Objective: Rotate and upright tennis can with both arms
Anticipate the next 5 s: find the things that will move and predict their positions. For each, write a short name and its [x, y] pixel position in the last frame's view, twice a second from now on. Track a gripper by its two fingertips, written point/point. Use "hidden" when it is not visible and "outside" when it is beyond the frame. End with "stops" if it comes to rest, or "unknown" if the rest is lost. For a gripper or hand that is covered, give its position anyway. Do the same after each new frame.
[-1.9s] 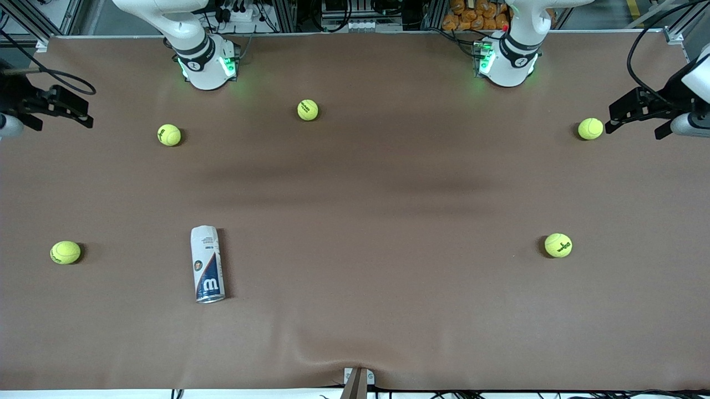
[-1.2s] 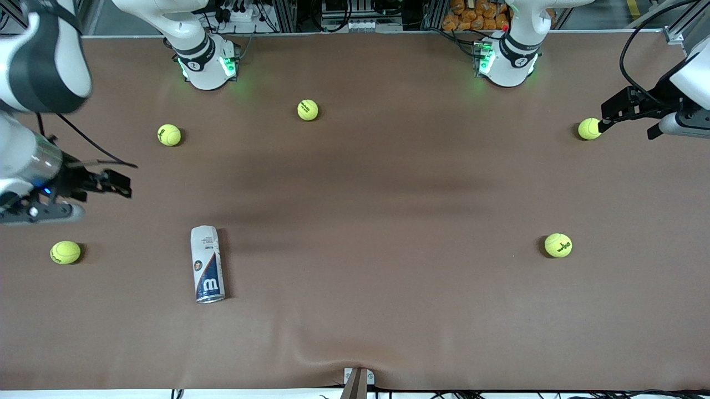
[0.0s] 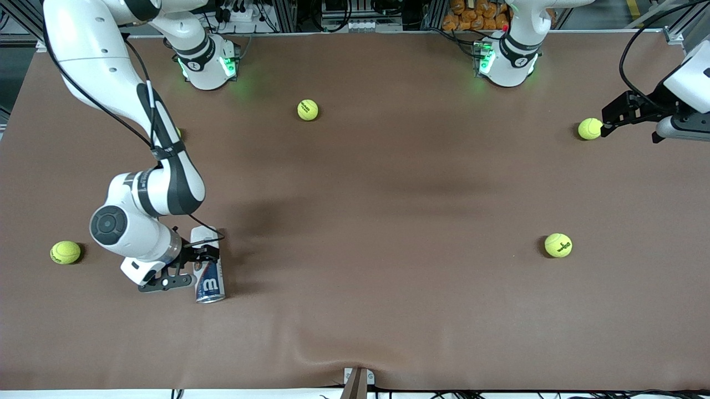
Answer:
white and blue tennis ball can: [207, 264] [207, 264] [202, 265] [211, 267] [249, 271] [326, 234] [356, 210] [380, 194] [382, 196] [382, 188] [382, 187]
robot's left gripper: [604, 134]/[651, 139] [603, 134]/[651, 139] [603, 134]/[651, 139] [603, 134]/[651, 139] [602, 134]/[649, 139] [600, 135]/[647, 140] [593, 143]/[638, 148] [585, 152]/[628, 157] [562, 156]/[601, 162] [543, 150]/[573, 156] [520, 151]/[545, 159]
robot's right gripper: [182, 265]/[213, 260] [182, 265]/[213, 259] [185, 269]/[215, 264] [192, 275]/[214, 270] [235, 280]/[256, 268] [326, 243]/[339, 227] [357, 223]/[361, 205] [383, 206]/[384, 185] [392, 203]/[395, 180] [340, 172]/[360, 150] [177, 154]/[222, 143]

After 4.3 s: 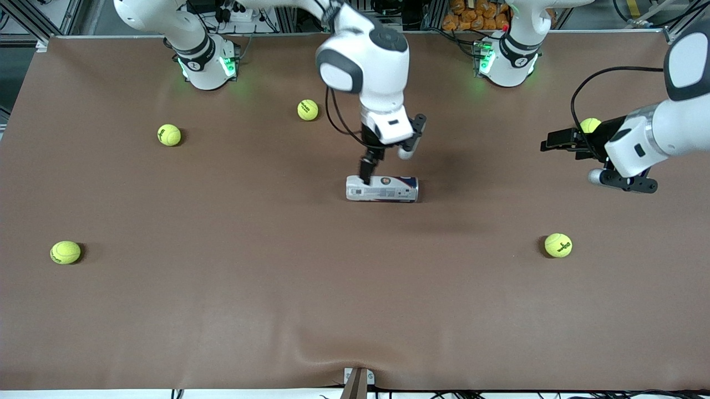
white and blue tennis ball can: [382, 188] [382, 187] [382, 186] [382, 185] [382, 184] [382, 183] [381, 183] [381, 183] [381, 184] [381, 179] [381, 170]
robot's left gripper: [543, 148]/[576, 155] [533, 151]/[560, 158] [501, 150]/[517, 158] [485, 158]/[494, 164] [450, 172]/[456, 178] [433, 172]/[437, 179] [418, 171]/[423, 178] [412, 178]/[416, 183] [406, 182]/[407, 183] [399, 183]/[400, 183] [400, 168]/[401, 168]
robot's right gripper: [366, 183]/[378, 160] [240, 161]/[277, 145] [97, 139]/[149, 136] [26, 125]/[76, 126] [24, 112]/[71, 111] [20, 110]/[68, 108] [22, 112]/[71, 109] [22, 116]/[71, 113] stops

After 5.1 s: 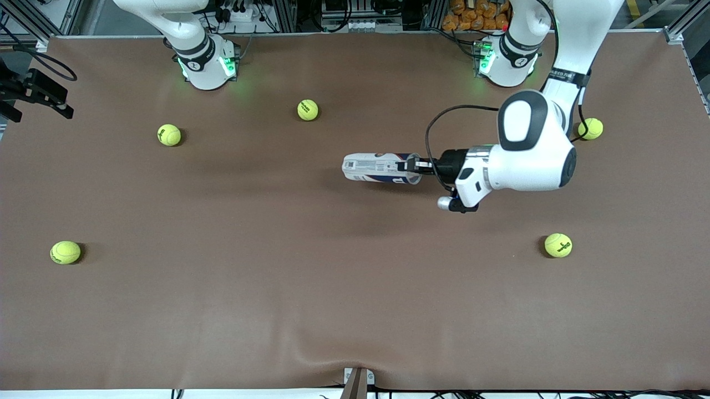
white and blue tennis ball can: [382, 168] [375, 162] [370, 159] [365, 157] stops
robot's left gripper: [398, 166]/[399, 167] [379, 156]/[381, 156] [364, 144]/[366, 144] [353, 144]/[355, 144] [347, 149]/[349, 149] [346, 152]/[348, 152] [340, 154]/[352, 151] [329, 154]/[354, 148] [330, 157]/[365, 148] [356, 179]/[391, 167] [414, 206]/[452, 196]

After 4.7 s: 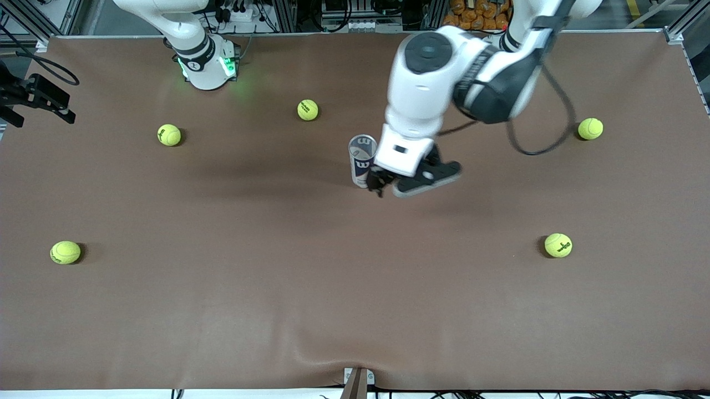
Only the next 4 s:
robot's left gripper: [379, 193]/[415, 182] [442, 213]/[482, 205] [524, 215]/[568, 213] [576, 186]/[621, 188] [599, 143]/[645, 144] [614, 136]/[661, 137] [607, 147]/[653, 148] [615, 149]/[662, 151] [616, 151]/[662, 149]

